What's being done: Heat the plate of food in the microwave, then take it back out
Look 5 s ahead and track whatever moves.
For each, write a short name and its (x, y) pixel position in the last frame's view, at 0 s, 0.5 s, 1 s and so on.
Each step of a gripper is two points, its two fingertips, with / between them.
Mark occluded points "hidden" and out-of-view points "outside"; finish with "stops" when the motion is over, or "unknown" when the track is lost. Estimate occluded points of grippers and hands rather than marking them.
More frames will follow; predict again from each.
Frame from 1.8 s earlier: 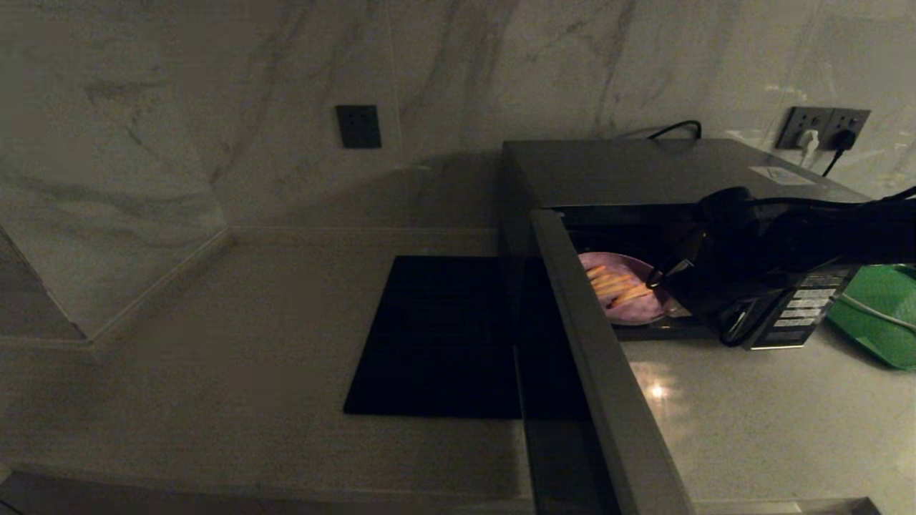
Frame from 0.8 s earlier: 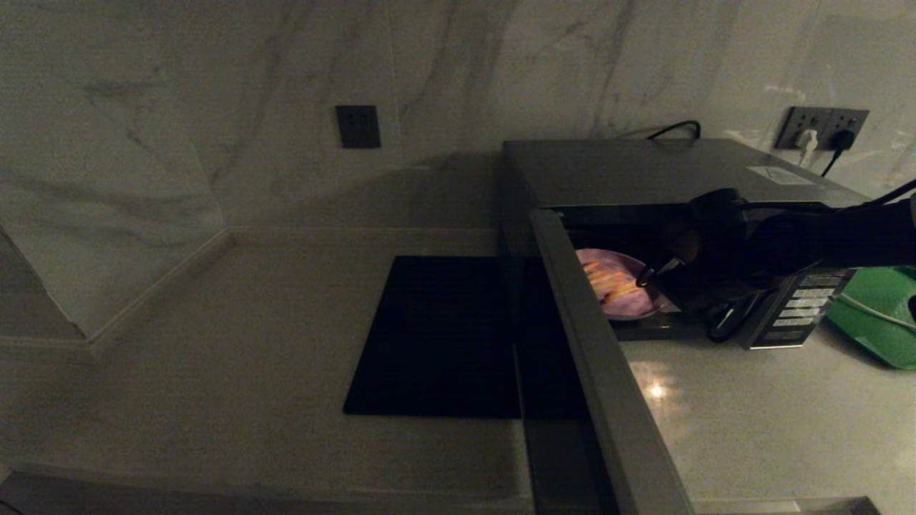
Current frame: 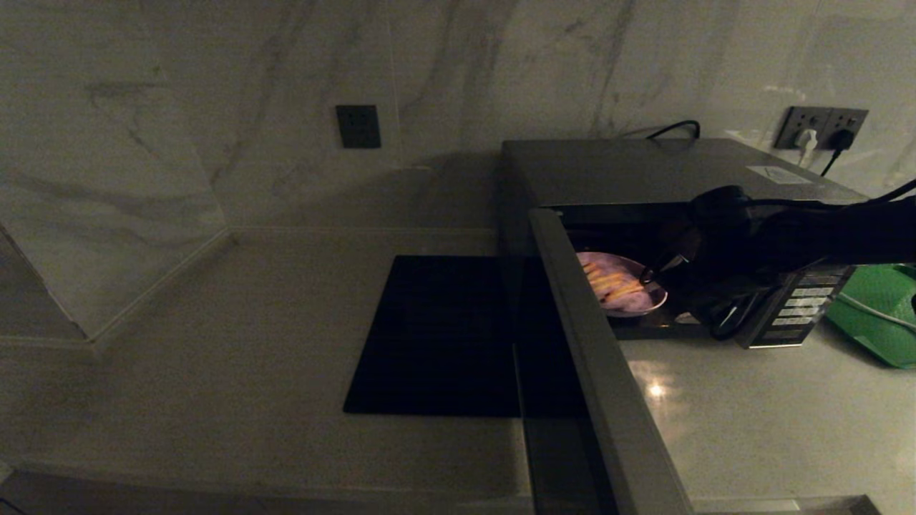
robot's right gripper: (645, 279)/(673, 306) (666, 260)/(704, 297) (688, 275)/(734, 317) (698, 304)/(750, 349) (751, 320)/(818, 373) (842, 342)/outside outside outside outside outside (766, 281)/(769, 281)

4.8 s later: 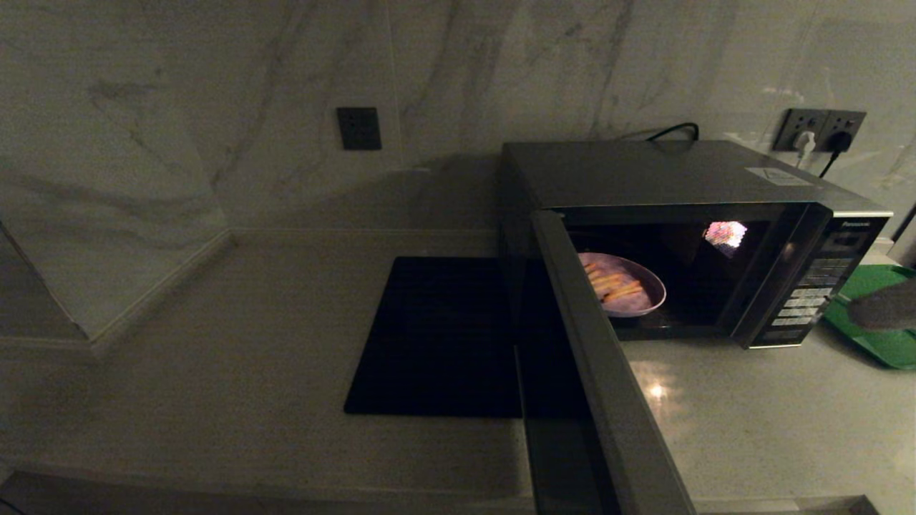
black and silver microwave door: (588, 391) (588, 391) (588, 391) (588, 391) (588, 391) (588, 391) (588, 391) (588, 391) (588, 391) (594, 392) (606, 395)
robot's right gripper: (834, 302)/(836, 303) (689, 259)/(692, 259) (589, 329)/(593, 328) (577, 416)/(581, 415) (609, 332)/(613, 331) (694, 193)/(697, 194) (633, 210)/(636, 211) (572, 255)/(575, 255) (560, 285)/(562, 286) (555, 319)/(558, 319) (553, 342)/(556, 342)

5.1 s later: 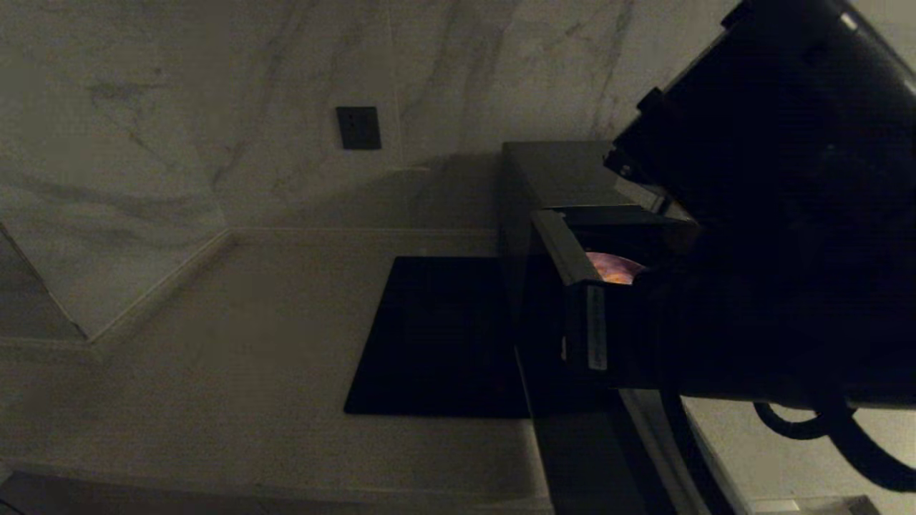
black and silver microwave door: (610, 396) (651, 398) (698, 383) (701, 335) (689, 299) (681, 287) (679, 286) stops
robot's right gripper: (556, 349)/(559, 349) (594, 336)/(597, 336) (639, 301)/(642, 302) (694, 291)/(697, 292) (720, 262)/(722, 263) (731, 240)/(733, 241) (729, 237)/(731, 238) (728, 235)/(730, 235) (719, 224)/(720, 225) (743, 240)/(745, 241) (840, 247)/(843, 249)

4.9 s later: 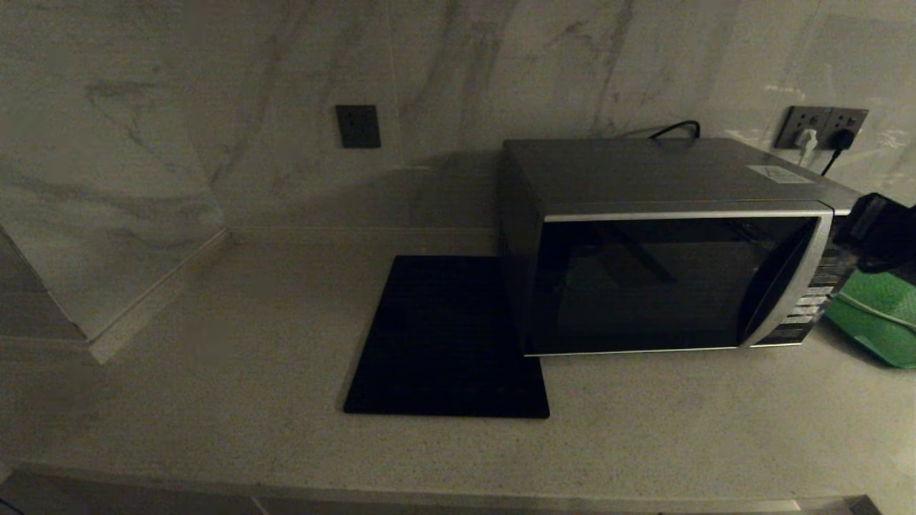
robot's right gripper: (825, 249)/(827, 250) (897, 252)/(899, 253) outside outside (889, 369)/(890, 370) (840, 370)/(841, 370) (819, 358)/(820, 359) (804, 331)/(805, 332) (793, 327)/(793, 328) (782, 327)/(782, 328) (781, 324)/(781, 325)

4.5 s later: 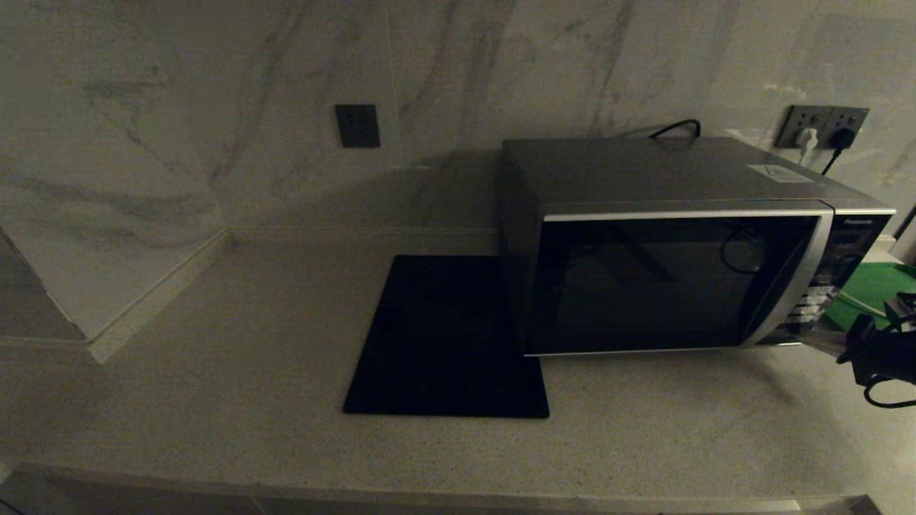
robot's right gripper: (781, 327)/(781, 328) (782, 324)/(782, 325) (842, 327)/(842, 328) (869, 282)/(869, 284) (774, 271)/(776, 272) (717, 231)/(719, 232) (634, 225)/(636, 225) (578, 235)/(580, 235) (548, 233)/(550, 233) (535, 226)/(537, 226) (529, 227)/(531, 227)

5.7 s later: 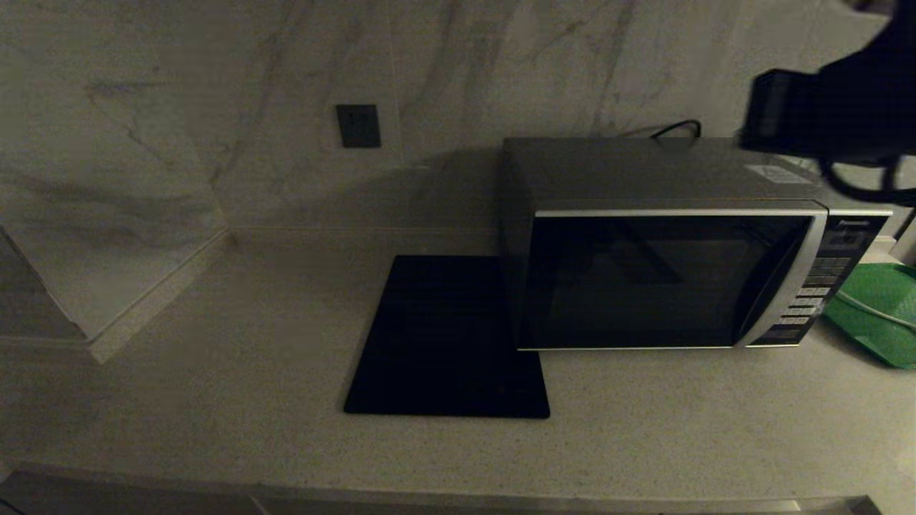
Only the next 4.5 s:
robot's right gripper: (718, 135)/(721, 135) outside outside outside outside outside outside outside outside outside

